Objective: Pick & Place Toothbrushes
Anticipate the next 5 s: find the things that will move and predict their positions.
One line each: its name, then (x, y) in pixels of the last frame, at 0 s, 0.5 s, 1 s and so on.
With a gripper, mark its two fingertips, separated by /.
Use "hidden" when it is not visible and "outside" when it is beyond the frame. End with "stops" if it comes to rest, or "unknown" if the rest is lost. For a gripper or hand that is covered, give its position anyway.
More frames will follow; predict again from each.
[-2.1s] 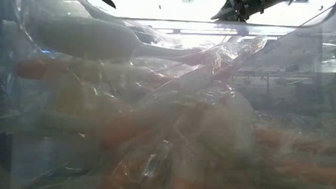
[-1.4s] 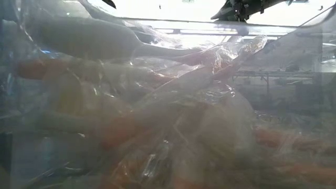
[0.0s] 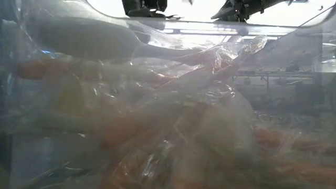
robot's left gripper: (146, 59)/(146, 59) (131, 68)/(132, 68) (123, 83)/(123, 83) (114, 95)/(115, 95) (114, 95)/(115, 95) (114, 95)/(117, 94) (124, 70)/(125, 69) (146, 52)/(146, 52) stops

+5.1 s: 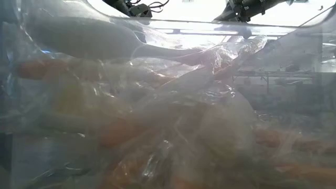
robot's left gripper: (146, 52)/(147, 52) (141, 48)/(142, 48) (133, 46)/(133, 46) (122, 79)/(124, 76) (117, 110)/(119, 109) (126, 113)/(129, 113) (118, 127)/(120, 126) (120, 128)/(122, 128) (122, 128)/(122, 128) (124, 100)/(124, 100) (154, 74)/(154, 74)
robot's right gripper: (212, 24)/(214, 28) (212, 24)/(214, 28) (213, 25)/(214, 29) (213, 25)/(214, 29) (214, 27)/(215, 31) (214, 29)/(216, 33) (214, 29)/(216, 33) (214, 29)/(216, 33) (214, 29)/(216, 33) (214, 29)/(216, 33) (219, 10)/(219, 16)

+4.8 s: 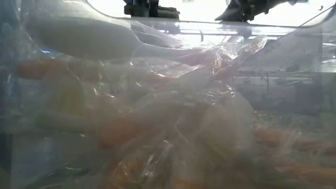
orange toothbrush in clear wrapper: hidden (200, 42) (196, 16) (205, 4) (207, 3) stops
robot's left gripper: (140, 85)/(140, 85) (177, 52)/(177, 51) (200, 10)/(200, 10) (205, 0)/outside (205, 1)/(205, 1) (206, 1)/(206, 1) (206, 2)/(206, 1) (205, 2)/(205, 2) (205, 7)/outside (205, 8)/outside (199, 2)/outside
robot's right gripper: (215, 22)/(216, 27) outside/(224, 6) outside/(224, 4) outside/(211, 6) outside outside outside outside stops

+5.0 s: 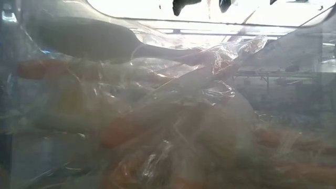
orange toothbrush in clear wrapper: (209, 5) (212, 6) (220, 4) hidden hidden hidden hidden (232, 37) (237, 46) (242, 56) (246, 64)
robot's left gripper: (199, 2)/outside outside outside (137, 7)/outside (117, 5)/outside (114, 9)/outside stops
robot's right gripper: outside outside outside outside outside outside outside outside/(156, 10) outside/(164, 3) outside (151, 8)/(152, 10)

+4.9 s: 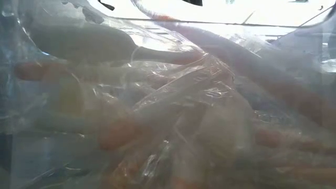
robot's left gripper: (114, 9)/outside (114, 9)/outside (117, 16)/(114, 1) (117, 17)/(114, 2) (117, 17)/(114, 2) (117, 17)/(114, 2) (117, 17)/(114, 2) (117, 17)/(114, 2) (116, 17)/(114, 2) (117, 17)/(115, 1) (134, 10)/outside
robot's right gripper: (151, 1)/(152, 4) (159, 25)/(160, 25) (160, 53)/(160, 53) (148, 81)/(148, 81) (145, 94)/(154, 99) (146, 118)/(156, 121) (151, 124)/(156, 125) (151, 110)/(151, 110) (148, 48)/(148, 48) (146, 8)/(146, 8) (145, 4)/(145, 4)

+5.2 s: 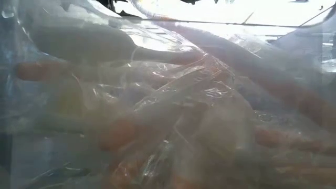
robot's left gripper: (141, 18)/(142, 4) (148, 36)/(150, 22) (159, 25)/(159, 10) (161, 11)/outside (165, 7)/outside (169, 7)/outside (169, 7)/outside (169, 2)/outside outside (169, 2)/(169, 1) (168, 7)/(168, 5)
robot's right gripper: (145, 3)/(145, 3) outside outside outside outside outside outside outside outside outside outside

